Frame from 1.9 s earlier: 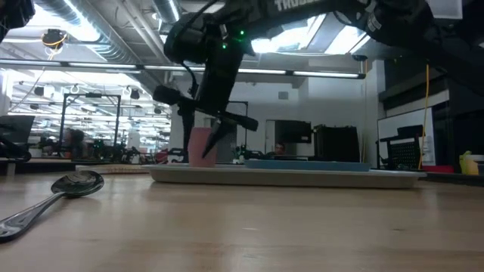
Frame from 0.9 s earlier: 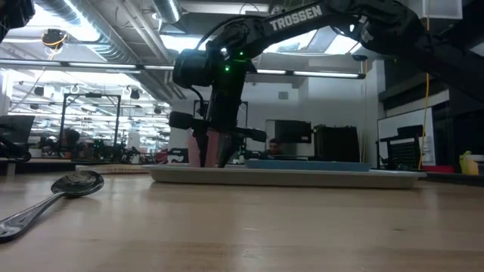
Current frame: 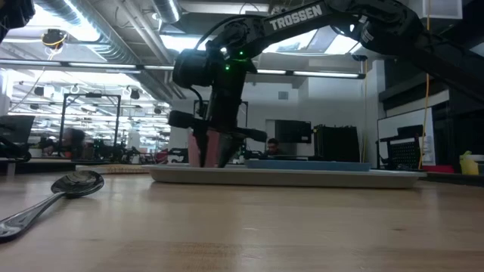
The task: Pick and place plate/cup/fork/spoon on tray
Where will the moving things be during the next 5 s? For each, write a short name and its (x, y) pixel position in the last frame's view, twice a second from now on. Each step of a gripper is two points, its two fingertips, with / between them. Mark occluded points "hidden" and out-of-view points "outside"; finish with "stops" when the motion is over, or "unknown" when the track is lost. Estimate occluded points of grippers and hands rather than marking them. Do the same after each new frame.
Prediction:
metal spoon: (51, 202) (51, 202) (51, 202) (51, 202) (51, 202) (81, 198) (121, 192) (132, 191) (132, 191) (140, 190) (142, 190)
robot's right gripper: (196, 164)/(212, 168) (200, 165)/(216, 168) (151, 138)/(170, 147) (8, 32)/(53, 68) outside outside/(22, 181) (55, 173)/(95, 189) (69, 134)/(105, 149) (110, 160)/(143, 167) (124, 198)/(154, 198) (147, 202)/(150, 202)

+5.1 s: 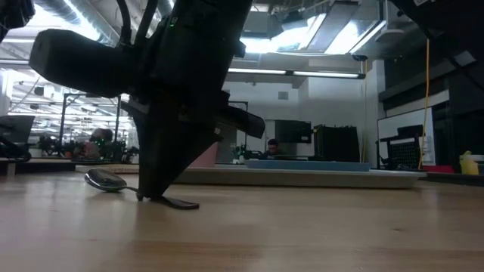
metal spoon: (141, 190) (130, 187) (130, 187) (126, 186) (121, 186) (136, 181) (164, 173) (192, 164) (204, 165) hidden hidden
robot's right gripper: (141, 196)/(143, 196) (127, 158)/(128, 158) (96, 146)/(111, 148) (106, 185)/(127, 187) (123, 200)/(125, 200) (110, 135)/(111, 135) (169, 145)/(169, 145) (195, 153)/(196, 153) (198, 157)/(199, 158) (194, 156)/(204, 158) (169, 145)/(177, 147)

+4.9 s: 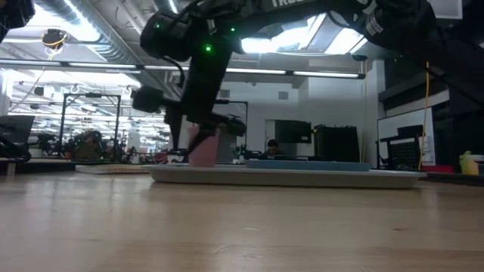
robot's right gripper: (174, 149)/(184, 151) (167, 143)/(167, 143) (165, 156)/(165, 156) (170, 161)/(170, 161) (167, 159)/(167, 159) (168, 168)/(168, 168) (170, 167)/(170, 167) (169, 161)/(169, 161) (178, 164)/(178, 164) (186, 166)/(186, 166) (188, 165)/(188, 165)

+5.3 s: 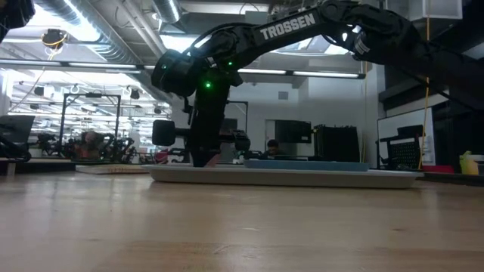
robot's left gripper: outside outside outside outside outside outside outside outside (107, 33)/(104, 31) (116, 48)/(114, 46) (120, 63)/(117, 61)
robot's right gripper: (193, 165)/(193, 165) (184, 148)/(184, 148) (140, 82)/(143, 85) outside outside outside outside (340, 35)/(338, 36) (357, 35)/(355, 37) (354, 45)/(353, 46) (354, 73)/(352, 74)

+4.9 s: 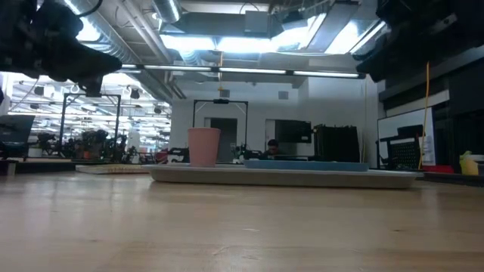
robot's right gripper: (352, 69)/(351, 70) (367, 91)/(366, 92) (377, 112)/(376, 113) (386, 67)/(384, 68) (387, 62)/(385, 64) stops

